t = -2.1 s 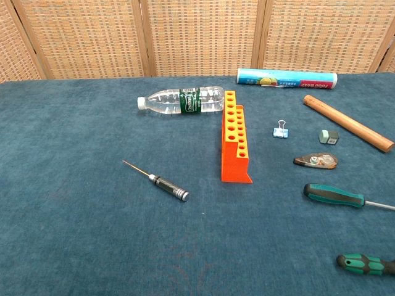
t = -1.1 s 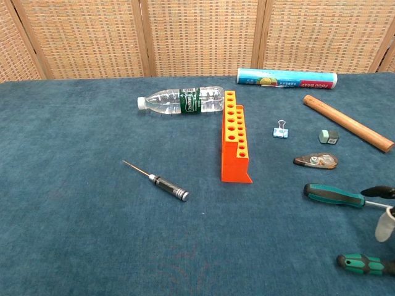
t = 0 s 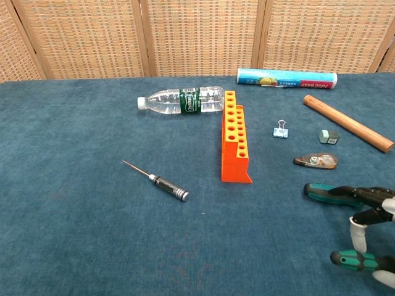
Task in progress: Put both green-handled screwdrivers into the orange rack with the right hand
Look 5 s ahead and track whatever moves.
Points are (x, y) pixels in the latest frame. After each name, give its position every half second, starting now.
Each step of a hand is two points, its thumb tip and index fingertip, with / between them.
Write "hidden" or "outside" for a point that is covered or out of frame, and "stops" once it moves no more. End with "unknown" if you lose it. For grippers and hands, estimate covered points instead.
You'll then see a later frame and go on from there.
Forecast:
green screwdriver with black-patterned handle: (375, 263) (366, 191) (310, 78) (248, 54) (224, 67) (216, 72) (210, 71) (211, 78) (218, 87) (235, 86) (237, 113)
five-fingered robot hand: (375, 274)/(362, 251) (358, 200)/(348, 172) (304, 78)/(306, 43) (241, 47)/(249, 24) (217, 60)/(224, 42) (209, 65)/(216, 49) (203, 64)/(210, 48) (204, 71)/(211, 55) (210, 80)/(218, 64) (232, 80)/(242, 63) (235, 110)/(246, 87)

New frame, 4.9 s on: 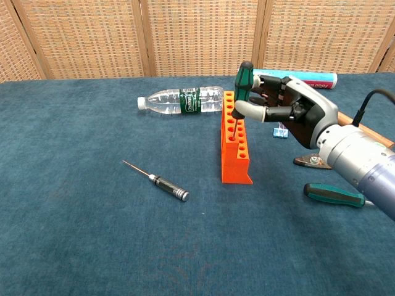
green screwdriver with black-patterned handle: (239, 109) (231, 133) stops
teal screwdriver with black-striped handle: (349, 198) (349, 198) (349, 198) (349, 198) (349, 198) (349, 198) (349, 198) (347, 195) (337, 169) (316, 96) (273, 38)
five-fingered robot hand: (237, 105)/(248, 83) (226, 128)/(235, 104) (223, 133)/(220, 90) (271, 121)/(258, 70) (336, 165)/(312, 113) (352, 211)/(332, 171) (339, 207)/(327, 181) (331, 201)/(326, 182) (321, 172)/(319, 151) (307, 92)/(314, 65) (266, 18)/(275, 0)

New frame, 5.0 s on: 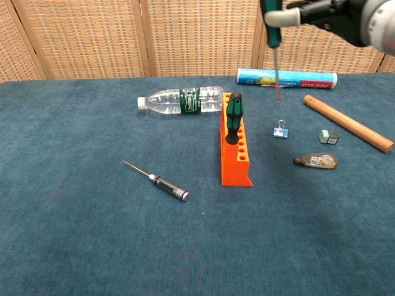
green screwdriver with black-patterned handle: (233, 133) (233, 133) (233, 133) (233, 133) (233, 133) (232, 134) (231, 136) (233, 139) (233, 141) (236, 142) (237, 142)
teal screwdriver with black-striped handle: (273, 38) (232, 37) (230, 47) (227, 54) (223, 58) (224, 71) (224, 87) (219, 106) (212, 114) (207, 113) (209, 112)
orange rack: (235, 142) (235, 142) (235, 142) (235, 142) (235, 142) (234, 142) (228, 143) (223, 144) (220, 145) stops
five-fingered robot hand: (266, 18)/(275, 0) (226, 10)/(235, 0) (223, 27)/(234, 15) (220, 37)/(231, 23) (216, 42)/(227, 28) (218, 57)/(228, 41) (222, 74)/(233, 58) (220, 95)/(230, 77) (214, 111)/(221, 95) (212, 114)/(216, 99) (216, 90)/(218, 72)

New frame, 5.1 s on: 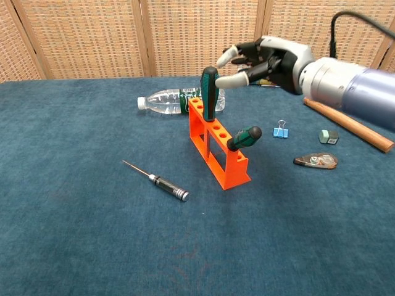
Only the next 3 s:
green screwdriver with black-patterned handle: (237, 142) (237, 142) (237, 142) (237, 142) (234, 139) (231, 136) (231, 136)
five-fingered robot hand: (217, 83)/(218, 65) (270, 72)/(254, 9) (305, 139)/(272, 53) (264, 141)/(243, 53) (237, 127)/(226, 40) (232, 108)/(226, 23) (313, 102)/(296, 12)

